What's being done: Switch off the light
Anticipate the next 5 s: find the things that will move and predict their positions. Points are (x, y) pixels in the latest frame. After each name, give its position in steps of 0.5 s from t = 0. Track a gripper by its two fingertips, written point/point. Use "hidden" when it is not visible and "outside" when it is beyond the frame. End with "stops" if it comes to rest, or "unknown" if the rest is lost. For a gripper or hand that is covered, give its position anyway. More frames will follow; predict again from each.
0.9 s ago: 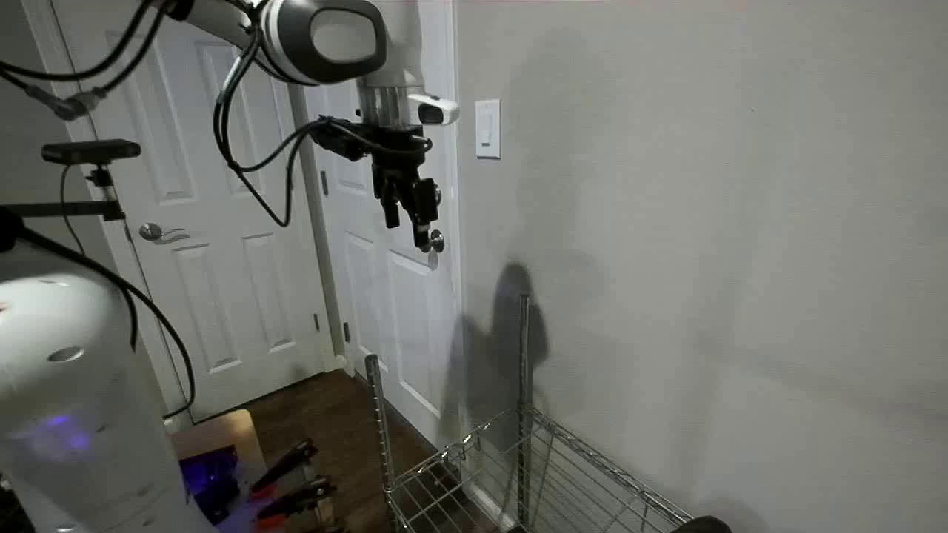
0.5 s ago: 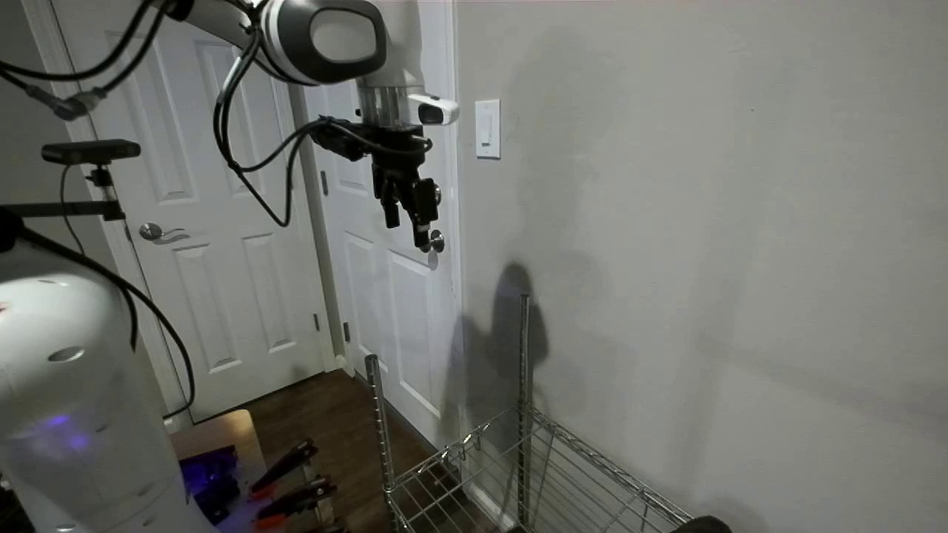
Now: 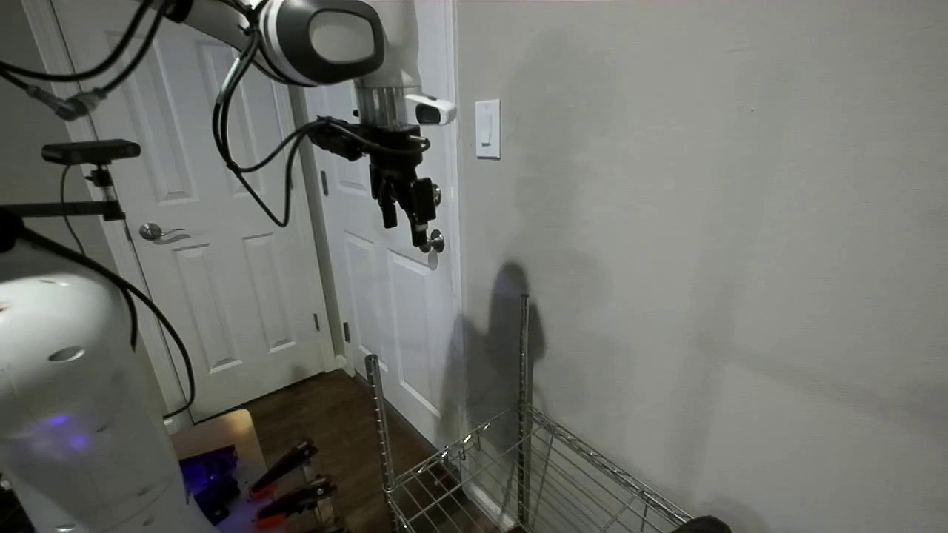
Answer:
gripper: (418, 245)/(392, 229) (399, 229)/(369, 221) (409, 182)/(377, 186) (431, 161)/(399, 166) (431, 162)/(400, 166) (422, 164)/(403, 167) (432, 158)/(429, 159) (445, 147)/(445, 147) (468, 145)/(467, 145) (479, 141)/(479, 141) (484, 143)/(484, 143)

